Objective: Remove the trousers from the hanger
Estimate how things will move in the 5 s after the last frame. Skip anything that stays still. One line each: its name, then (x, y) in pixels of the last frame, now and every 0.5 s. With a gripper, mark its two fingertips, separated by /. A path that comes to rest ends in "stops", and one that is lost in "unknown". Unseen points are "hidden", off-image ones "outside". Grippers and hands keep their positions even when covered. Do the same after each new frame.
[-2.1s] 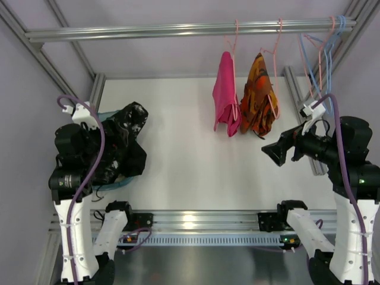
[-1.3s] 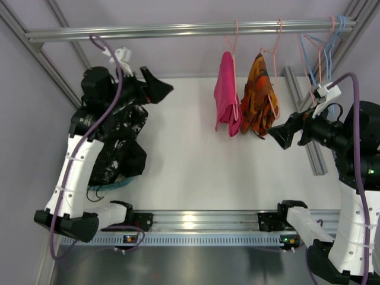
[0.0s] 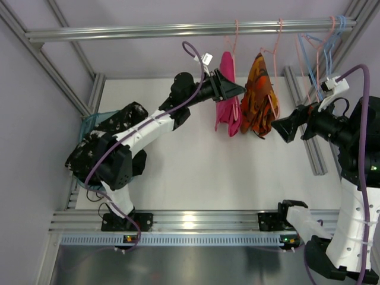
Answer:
pink trousers: (227, 97) (228, 96) (233, 93) (222, 96) (206, 112) (205, 109) (201, 108) (201, 108) (201, 113) (202, 125) (203, 125)
pink wire hanger: (233, 72) (234, 71) (237, 67) (226, 71) (211, 89) (207, 86) (202, 84) (200, 83) (200, 85) (201, 90) (201, 90)
robot's left gripper: (241, 89)/(246, 89) (246, 88)/(246, 88) (248, 81)/(248, 81) (236, 89)/(236, 89) (223, 109)/(223, 109) (219, 106)/(219, 107) (215, 103)/(215, 103) (214, 103)/(214, 103) (212, 102)/(214, 103) (171, 110)/(184, 124) (189, 130)/(199, 148)
robot's right gripper: (272, 121)/(293, 113) (273, 122)/(294, 113) (271, 121)/(292, 111) (268, 112)/(286, 102) (248, 92)/(259, 86) (206, 85)/(214, 84) (193, 82)/(195, 82) (192, 82)/(192, 82) (191, 83)/(191, 83) (193, 87)/(193, 87) (194, 86)/(194, 86)

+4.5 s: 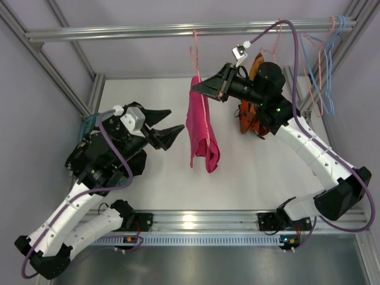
pink trousers: (201, 125) (204, 125) (204, 124) (203, 121) (199, 110) (181, 86) (114, 94) (65, 134) (86, 154) (101, 149) (101, 149)
pink wire hanger: (201, 90) (201, 90) (203, 89) (207, 89) (213, 95) (215, 106) (215, 110) (217, 115) (223, 118) (228, 125) (230, 134)
robot's left gripper: (171, 110)/(184, 124) (189, 130)/(199, 148) (190, 121)/(203, 134) (197, 120)/(198, 121) (190, 99)/(192, 100) (174, 67)/(177, 69) (97, 63)/(100, 63) (36, 138)/(40, 137) (80, 139)/(82, 139) (98, 124)/(116, 125) (131, 110)/(146, 131)
robot's right gripper: (193, 87)/(193, 87) (194, 86)/(194, 86) (195, 84)/(195, 84) (199, 85)/(199, 85) (208, 92)/(208, 92) (210, 106)/(210, 106) (212, 110)/(212, 110) (214, 117)/(214, 117) (220, 124)/(220, 124) (236, 131)/(236, 131) (232, 143)/(232, 143)

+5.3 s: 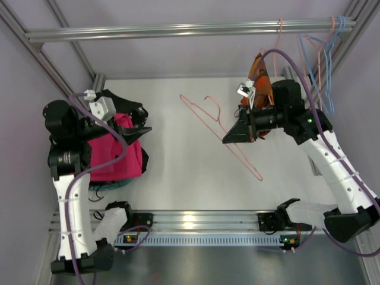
pink wire hanger: (221, 133) (214, 143) (204, 153) (200, 152) (199, 150) (199, 148) (257, 121) (317, 92) (319, 90) (308, 82) (312, 69)
robot's left gripper: (143, 104)/(152, 126) (186, 114)/(186, 136) (199, 145)/(198, 149) (196, 147)/(196, 147) (197, 143)/(197, 144) (197, 138)/(197, 146) (174, 112)/(185, 138) (164, 96)/(180, 114) (166, 95)/(182, 113) (166, 95)/(181, 113) (163, 98)/(179, 116)
robot's right gripper: (223, 142)/(223, 142) (211, 155)/(211, 155) (210, 161)/(210, 161) (221, 166)/(222, 147) (234, 175)/(237, 156) (237, 167)/(237, 167) (252, 164)/(252, 164) (315, 142)/(315, 142) (319, 150)/(319, 150) (306, 125)/(306, 125) (314, 98)/(314, 98)

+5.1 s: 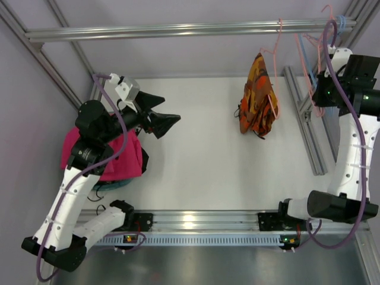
orange camouflage trousers: (258, 101) (258, 101) (258, 101) (258, 101) (258, 101) (258, 101) (257, 99) (260, 84) (245, 96) (229, 107) (229, 109)
pink wire hanger: (272, 71) (272, 71) (272, 71) (272, 71) (272, 71) (272, 71) (270, 69) (274, 60) (258, 71) (241, 83) (240, 85)
robot's left gripper: (164, 98)/(179, 116) (166, 99)/(181, 116) (168, 104)/(183, 119) (168, 105)/(183, 119) (165, 104)/(180, 116) (166, 104)/(180, 116) (166, 104)/(180, 116) (165, 103)/(180, 115) (166, 113)/(181, 129) (197, 113)/(213, 133) (220, 100)/(238, 118)
robot's right gripper: (315, 98)/(315, 98) (308, 106)/(311, 106) (302, 114)/(325, 113) (286, 98)/(302, 97) (270, 79)/(278, 84) (259, 83)/(262, 87) (260, 77)/(260, 77) (261, 66)/(261, 66) (242, 87)/(242, 87) (230, 97)/(230, 97) (232, 96)/(232, 96)

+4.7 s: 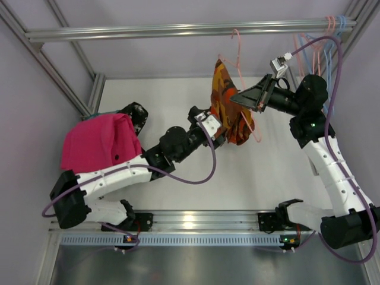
orange camouflage trousers: (230, 109) (228, 109) (226, 106) (224, 101) (226, 99) (230, 97) (226, 97) (216, 95) (209, 100) (216, 110) (219, 107)
pink wire hanger: (239, 85) (241, 85) (241, 83) (240, 80) (239, 78) (241, 77) (239, 77) (236, 77) (233, 77) stops
robot's left gripper: (209, 110)/(225, 129) (222, 97)/(241, 114) (219, 94)/(236, 106) (216, 94)/(228, 103) (216, 90)/(230, 100) (220, 85)/(235, 96) (229, 92)/(232, 95) (217, 91)/(218, 92) (210, 96)/(211, 97) (221, 105)/(222, 106) (223, 105)/(224, 107)
robot's right gripper: (230, 98)/(230, 98) (232, 95)/(232, 95) (232, 94)/(232, 94) (232, 90)/(232, 90) (229, 90)/(229, 90) (229, 88)/(229, 88) (229, 88)/(229, 88) (232, 89)/(232, 89) (234, 88)/(234, 88) (231, 85)/(231, 85) (229, 86)/(229, 86)

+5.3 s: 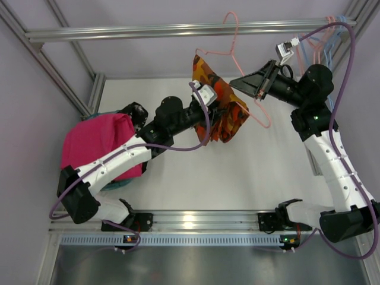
orange camouflage trousers: (218, 103) (223, 94) (224, 94) (225, 93) (227, 92) (227, 94) (227, 96) (223, 104) (219, 90) (210, 77) (152, 67)
pink wire hanger: (233, 74) (236, 69) (238, 68) (239, 67) (240, 67) (239, 69) (239, 73) (235, 84) (236, 95) (235, 103) (235, 107)
robot's left gripper: (221, 103)/(226, 110) (219, 103)/(226, 113) (220, 103)/(229, 115) (220, 99)/(231, 110) (215, 94)/(225, 102) (217, 92)/(230, 103) (224, 97)/(225, 98) (211, 85)/(212, 86) (204, 65)/(205, 66) (195, 41)/(197, 42) (117, 34)/(119, 34)
robot's right gripper: (230, 82)/(230, 82) (231, 78)/(231, 78) (232, 76)/(232, 76) (233, 75)/(233, 75) (235, 75)/(235, 75) (234, 78)/(234, 78) (234, 83)/(234, 83) (233, 93)/(233, 93) (233, 102)/(233, 102) (233, 111)/(233, 111) (236, 116)/(236, 116)

